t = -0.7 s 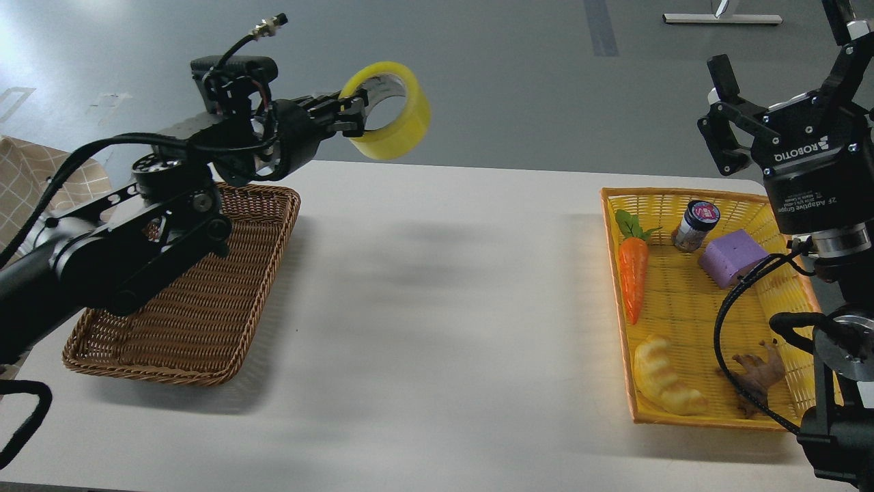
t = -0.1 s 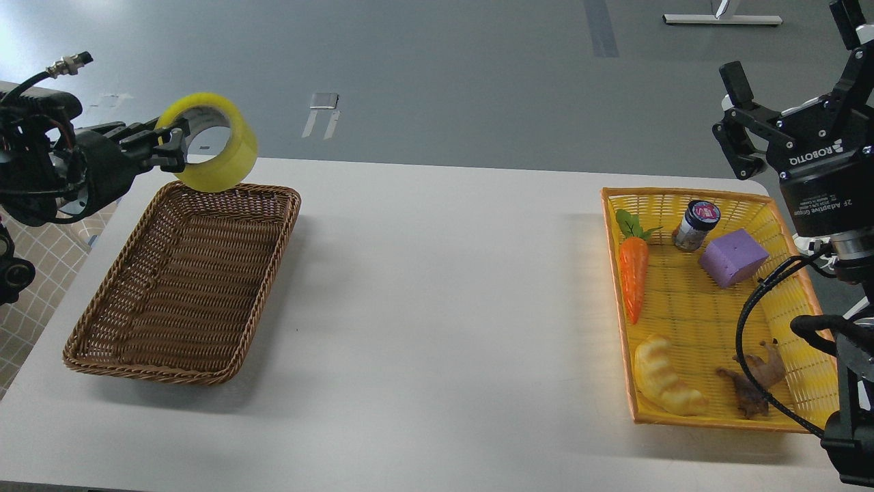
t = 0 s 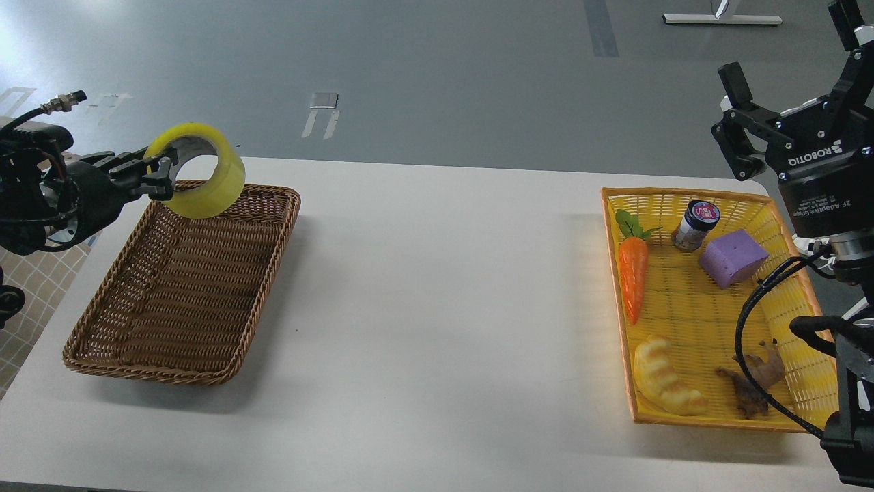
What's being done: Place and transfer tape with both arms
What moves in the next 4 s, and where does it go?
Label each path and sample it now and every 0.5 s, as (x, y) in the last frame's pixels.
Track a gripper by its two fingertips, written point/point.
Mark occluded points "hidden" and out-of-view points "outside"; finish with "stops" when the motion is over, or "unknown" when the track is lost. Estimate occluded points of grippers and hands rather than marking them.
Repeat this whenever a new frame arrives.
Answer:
yellow tape roll: (195, 171) (187, 203) (178, 236) (176, 260) (187, 268) (194, 278) (201, 276) stops
robot's left gripper: (166, 150)/(166, 150) (144, 195)/(144, 195) (135, 235)/(135, 235) (150, 250)/(150, 250) (156, 254)/(156, 254) (186, 257)/(148, 257) (189, 230)/(142, 233) (170, 57)/(162, 91) outside/(300, 15)
robot's right gripper: outside/(735, 60) (839, 3)/(733, 63) (835, 10)/(731, 70) (833, 18)/(730, 76) (832, 19)/(729, 77) (829, 25)/(728, 82) (827, 29)/(727, 85) (839, 10)/(731, 68) outside/(703, 25)

